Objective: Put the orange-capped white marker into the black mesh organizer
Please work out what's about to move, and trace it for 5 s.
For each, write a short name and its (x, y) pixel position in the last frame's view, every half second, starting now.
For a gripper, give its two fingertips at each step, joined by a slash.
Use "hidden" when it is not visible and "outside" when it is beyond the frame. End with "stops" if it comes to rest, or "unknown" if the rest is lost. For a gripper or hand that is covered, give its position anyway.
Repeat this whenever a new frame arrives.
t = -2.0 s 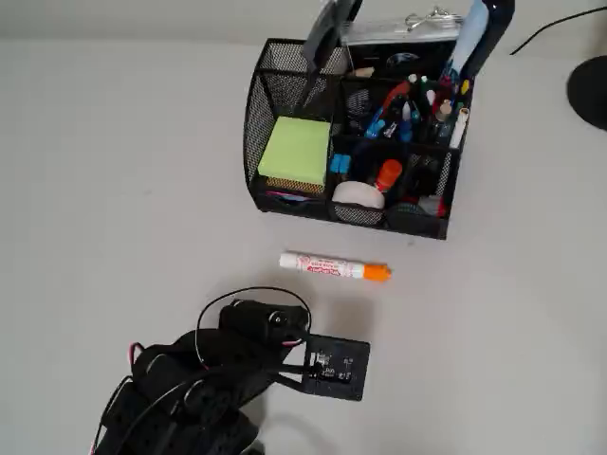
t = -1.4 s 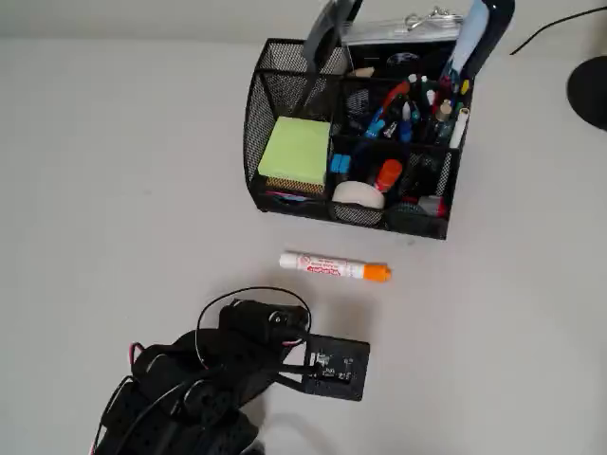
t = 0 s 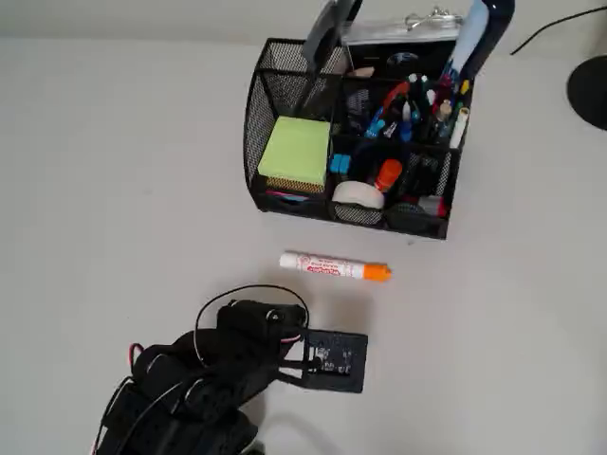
orange-capped white marker: (335, 266) (335, 266) (334, 270) (330, 262) (325, 176) (359, 74) (367, 88) (352, 107) (349, 99) (349, 103) (349, 104)
black robot gripper: (295, 308)/(283, 326) (316, 248)/(305, 305) (324, 256)/(317, 283) (318, 254)/(317, 269) (309, 176)/(320, 189) (353, 79)/(369, 86) (359, 89)/(378, 95) (339, 114)/(366, 122) (325, 144)/(353, 157) (311, 212)/(313, 235) (282, 286)/(280, 303)

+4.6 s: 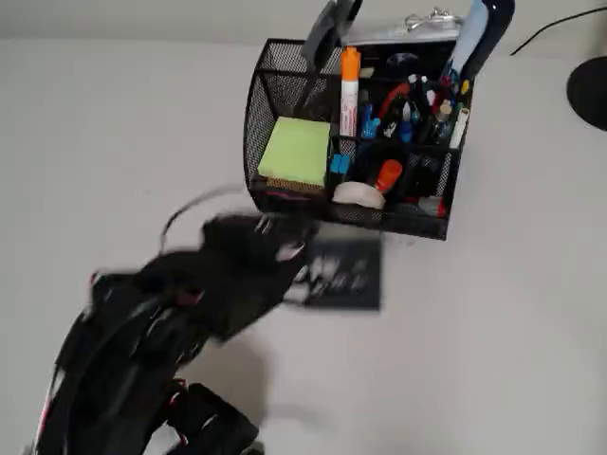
black robot gripper: (308, 226)/(305, 250) (276, 300)/(274, 316) (269, 320)/(267, 329) stops

